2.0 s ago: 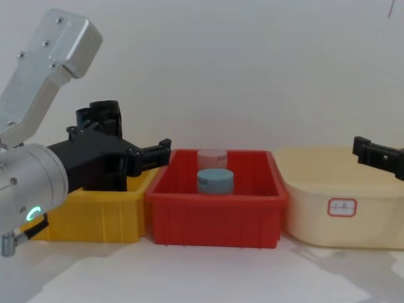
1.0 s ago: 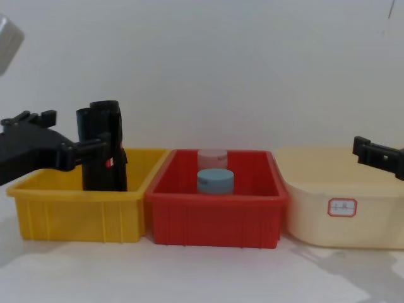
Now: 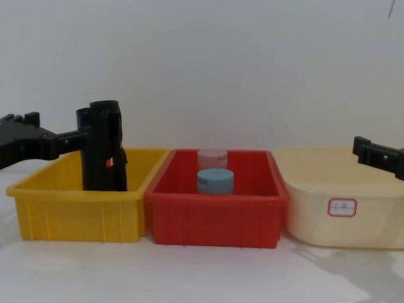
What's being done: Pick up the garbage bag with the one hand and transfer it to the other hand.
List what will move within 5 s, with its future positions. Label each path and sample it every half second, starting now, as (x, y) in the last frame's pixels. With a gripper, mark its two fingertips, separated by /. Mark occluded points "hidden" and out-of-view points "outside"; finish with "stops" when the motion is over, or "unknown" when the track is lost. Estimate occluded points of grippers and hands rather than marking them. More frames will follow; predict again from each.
black garbage bag roll: (97, 167) (97, 167) (97, 167) (95, 164) (91, 157) (89, 119) (109, 73) (146, 65) (186, 66) (227, 67) (241, 69)
robot's left gripper: (39, 115)/(89, 130) (60, 119)/(107, 132) (71, 113)/(118, 125) (87, 112)/(117, 119) (85, 105)/(104, 109) (80, 66)/(96, 69) (91, 8)/(108, 10) outside outside outside outside

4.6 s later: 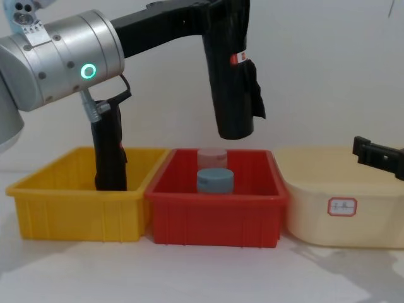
black garbage bag roll: (232, 68) (242, 69) (245, 69) (246, 69) (246, 69) (246, 69) (246, 69) (246, 69) (244, 69) stops
robot's right gripper: (355, 144)/outside (349, 140)/outside (308, 109)/(358, 103) (266, 94)/(312, 90) (249, 96)/(293, 91) (240, 96)/(282, 91) (239, 97)/(279, 91) (242, 96)/(282, 91) (242, 96)/(281, 92) (234, 96)/(272, 94) (237, 98)/(274, 95)

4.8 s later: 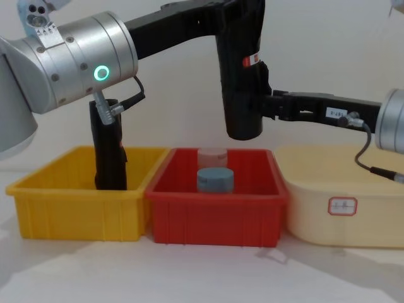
black garbage bag roll: (242, 69) (242, 69) (242, 69) (242, 69) (242, 69) (242, 69) (242, 69) (240, 69) (235, 68) stops
robot's right gripper: (234, 97)/(272, 95) (241, 97)/(278, 94) (242, 100)/(278, 96) (236, 104)/(273, 99) (229, 111)/(268, 105) (221, 111)/(261, 105) (234, 97)/(276, 94) (211, 86)/(253, 87) (194, 87)/(236, 87) (194, 92)/(229, 92) (202, 95)/(228, 95)

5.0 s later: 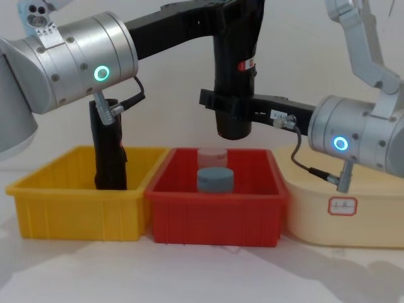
black garbage bag roll: (235, 69) (242, 74) (251, 88) (283, 89) (347, 80) (397, 168) hidden hidden hidden hidden hidden
robot's right gripper: (202, 95)/(228, 95) (206, 98)/(232, 98) (210, 98)/(236, 97) (241, 92)/(266, 92) (312, 78)/(338, 80) (382, 70)/outside outside (361, 46)/outside (284, 77)/(326, 74) (237, 108)/(276, 101) (221, 142)/(258, 129)

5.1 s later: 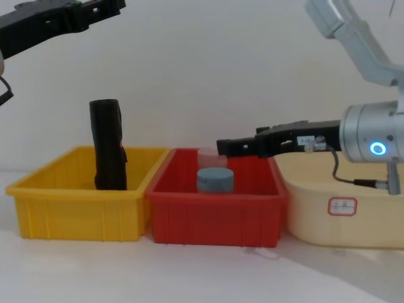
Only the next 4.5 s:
toothpick jar with blue lid: (215, 198) (215, 198) (215, 198) (215, 198) (216, 192) (227, 158) (272, 109) (325, 111) (327, 143) (329, 176)
robot's right gripper: (218, 147)/(256, 133) (206, 162)/(242, 148) (200, 172)/(236, 158) (194, 181)/(229, 167) (198, 180)/(221, 170) (206, 141)/(230, 133) (256, 81)/(281, 74) (316, 86)/(343, 80) (321, 86)/(362, 79) (316, 52)/(359, 50)

